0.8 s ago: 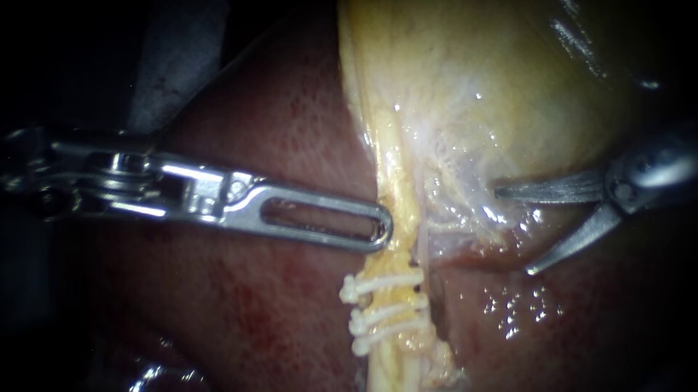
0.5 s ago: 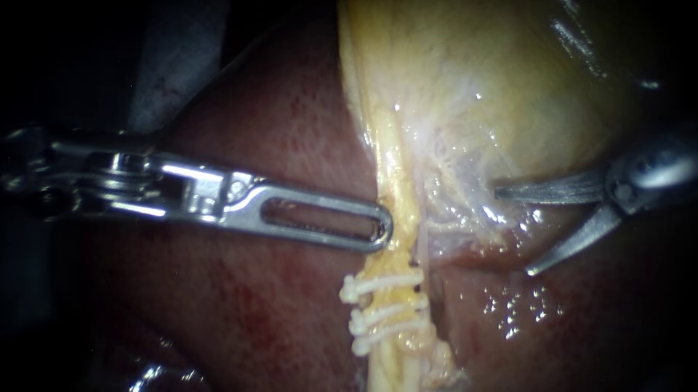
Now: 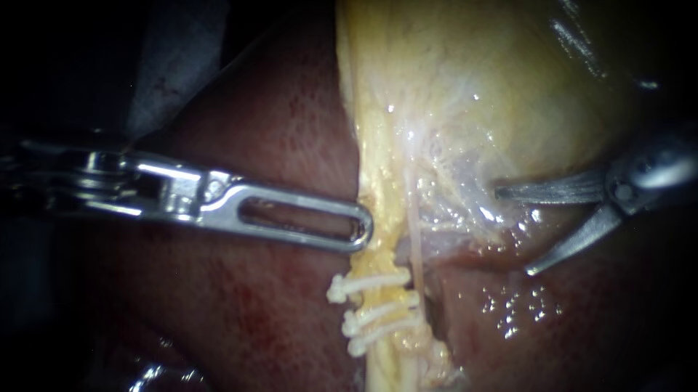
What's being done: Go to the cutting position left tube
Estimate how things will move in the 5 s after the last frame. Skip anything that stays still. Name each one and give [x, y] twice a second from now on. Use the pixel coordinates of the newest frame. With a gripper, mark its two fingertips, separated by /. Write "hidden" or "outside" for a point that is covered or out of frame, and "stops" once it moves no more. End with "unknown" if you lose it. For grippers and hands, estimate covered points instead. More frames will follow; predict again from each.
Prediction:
yellowish duct with white clips: [378, 267] [366, 259] stops
left gripper: [372, 229]/[365, 224] [350, 210]/[344, 207] [348, 206]/[342, 203] [349, 205]/[343, 202] [352, 207]/[346, 204] [355, 209]/[349, 206] [359, 210]/[352, 207] [361, 206]/[354, 203] [364, 205]/[358, 201] [369, 205]/[361, 201] [370, 206]/[363, 202]
right gripper (scissors): [494, 191]/[526, 272] [492, 193]/[522, 272] [475, 187]/[497, 266] [451, 216]/[469, 282] [425, 250]/[437, 292] [405, 257]/[414, 288] [388, 254]/[397, 284] [376, 261]/[377, 290] [368, 268]/[365, 292] [361, 270]/[353, 291] [354, 273]/[344, 294]

